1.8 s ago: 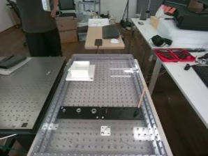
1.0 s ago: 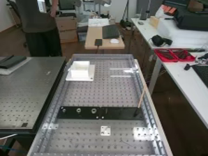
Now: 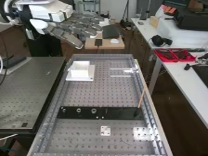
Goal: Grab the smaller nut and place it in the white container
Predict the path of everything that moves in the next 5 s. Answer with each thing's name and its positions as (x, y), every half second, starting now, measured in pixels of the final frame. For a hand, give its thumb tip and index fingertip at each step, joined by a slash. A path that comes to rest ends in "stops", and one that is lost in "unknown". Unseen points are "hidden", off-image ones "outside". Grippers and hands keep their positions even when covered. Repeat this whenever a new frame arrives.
five-fingered robot hand: (68, 42)/(96, 16) (60, 57)/(87, 36) (52, 72)/(77, 56) (47, 84)/(71, 73) (47, 94)/(67, 85) (50, 101)/(65, 94) (53, 107)/(64, 101) (55, 107)/(65, 102) (58, 107)/(66, 103) (59, 108)/(67, 105) (61, 110)/(67, 107)
human hand (gloved) on the left: outside outside (23, 8)/(25, 7) (22, 11)/(24, 11) (21, 16)/(24, 17) (21, 19)/(25, 21) (22, 22)/(26, 24) (22, 23)/(27, 25) (23, 24)/(27, 26) (24, 25)/(28, 28) (24, 26)/(28, 29)
human hand (bare) on the right: outside outside (37, 10)/(39, 17) (34, 11)/(36, 18) (30, 12)/(33, 19) stops

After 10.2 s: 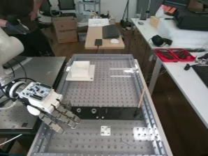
five-fingered robot hand: (63, 112)/(67, 110) (63, 112)/(66, 110) (63, 112)/(66, 110) (63, 112)/(66, 110) (63, 112)/(66, 110) (63, 111)/(67, 110) (63, 108)/(67, 107) (64, 100)/(68, 98) (67, 82)/(71, 80) (68, 69)/(72, 68) (69, 65)/(73, 62)
human hand (gloved) on the left: (25, 27)/(29, 30) (25, 27)/(29, 30) (25, 27)/(29, 30) (25, 27)/(29, 30) (26, 28)/(29, 30) (26, 27)/(30, 30) (26, 24)/(30, 26) (27, 19)/(31, 21) (33, 15)/(37, 16) (37, 15)/(41, 16) (40, 16)/(45, 18)

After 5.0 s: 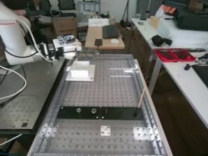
five-fingered robot hand: (69, 65)/(73, 62) (74, 67)/(78, 66) (76, 69)/(85, 67) (72, 63)/(85, 57) (78, 37)/(96, 25) (91, 24)/(124, 9) (96, 25)/(133, 8) (98, 28)/(133, 10) (97, 29)/(132, 11) (93, 27)/(129, 9) (90, 24)/(125, 6)
human hand (bare) on the right: outside outside outside (45, 19)/(48, 23) (85, 27)/(88, 30) (103, 31)/(109, 31) (105, 32)/(111, 31) (104, 32)/(110, 31) (103, 33)/(109, 32) stops

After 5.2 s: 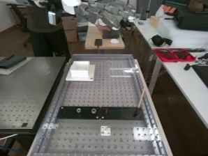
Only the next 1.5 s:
five-fingered robot hand: (90, 23)/(124, 5) (87, 23)/(120, 6) (84, 24)/(117, 6) (81, 24)/(114, 7)
human hand (bare) on the right: (102, 33)/(110, 30) (90, 35)/(96, 35) (78, 37)/(82, 39) (65, 39)/(67, 43)

